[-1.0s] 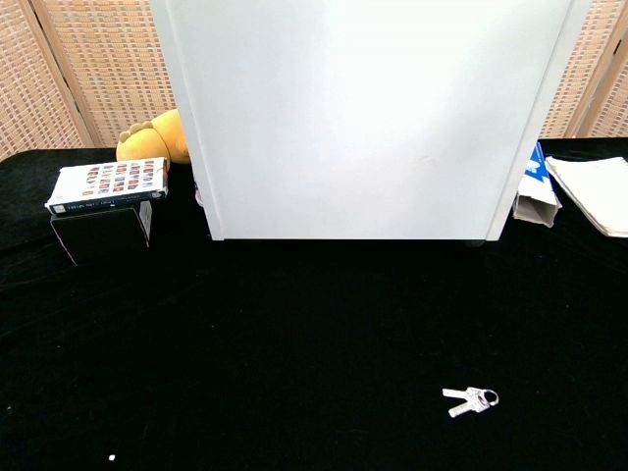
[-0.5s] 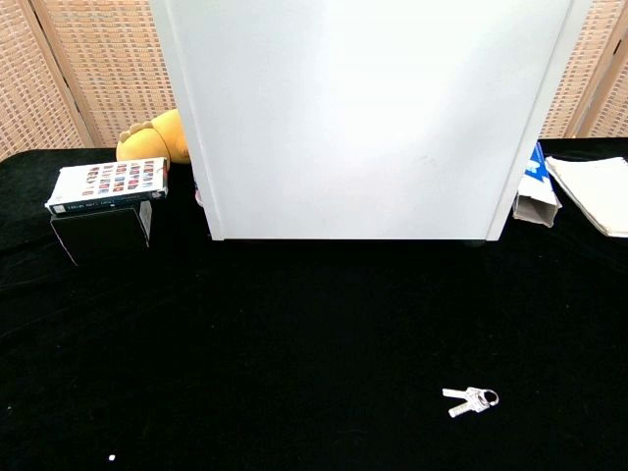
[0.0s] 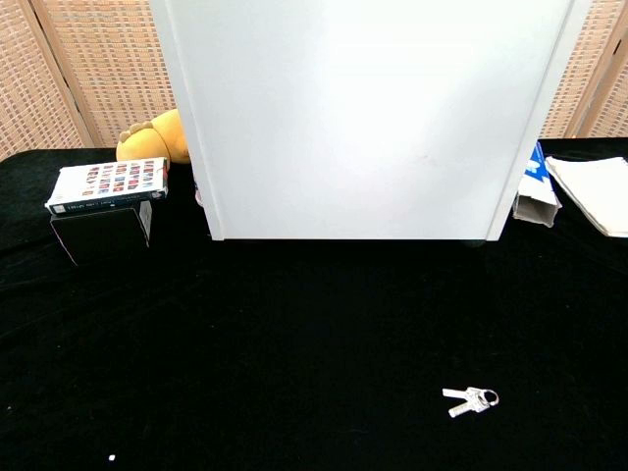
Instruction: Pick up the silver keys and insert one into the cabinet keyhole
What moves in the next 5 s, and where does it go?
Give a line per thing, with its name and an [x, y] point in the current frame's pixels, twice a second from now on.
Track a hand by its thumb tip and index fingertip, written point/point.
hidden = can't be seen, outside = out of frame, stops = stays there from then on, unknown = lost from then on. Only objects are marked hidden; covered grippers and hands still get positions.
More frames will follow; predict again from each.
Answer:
silver keys on a ring: [471, 401] [471, 401] [471, 401] [471, 401] [471, 401] [468, 408] [468, 403] [459, 348] [455, 223] [438, 44] [395, 8]
robot hand: outside [541, 386]/[505, 356] [508, 409]/[484, 390] [502, 406]/[490, 398] [494, 407]/[483, 400] [488, 404]/[480, 399] [484, 392]/[478, 390] [476, 347]/[470, 342] [472, 214]/[466, 210] [458, 28]/[450, 26] [430, 0]/[415, 0]

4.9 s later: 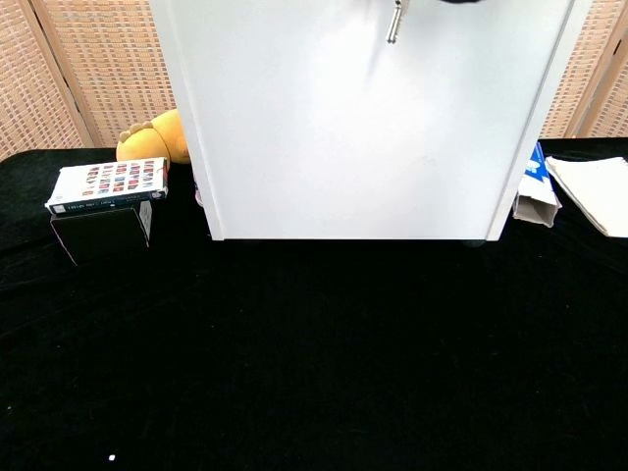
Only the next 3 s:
silver keys on a ring: [399, 10] [379, 2] [375, 6] [384, 7] [361, 22] [370, 22] [372, 21]
robot hand: [430, 0]/[415, 0] outside outside [408, 0]/[394, 0] [416, 4]/[391, 0] outside outside

